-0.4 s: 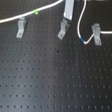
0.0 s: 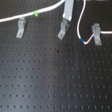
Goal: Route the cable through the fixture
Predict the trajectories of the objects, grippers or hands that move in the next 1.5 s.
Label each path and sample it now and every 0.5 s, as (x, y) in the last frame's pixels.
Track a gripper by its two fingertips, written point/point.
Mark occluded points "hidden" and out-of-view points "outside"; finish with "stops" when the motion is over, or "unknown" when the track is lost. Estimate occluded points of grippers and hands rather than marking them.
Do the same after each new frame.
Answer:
white cable with tape marks: (60, 15) (61, 19) (60, 21) (59, 24)
robot gripper: outside (70, 9)/(71, 6) (65, 11)/(65, 8) (59, 17)/(60, 14)

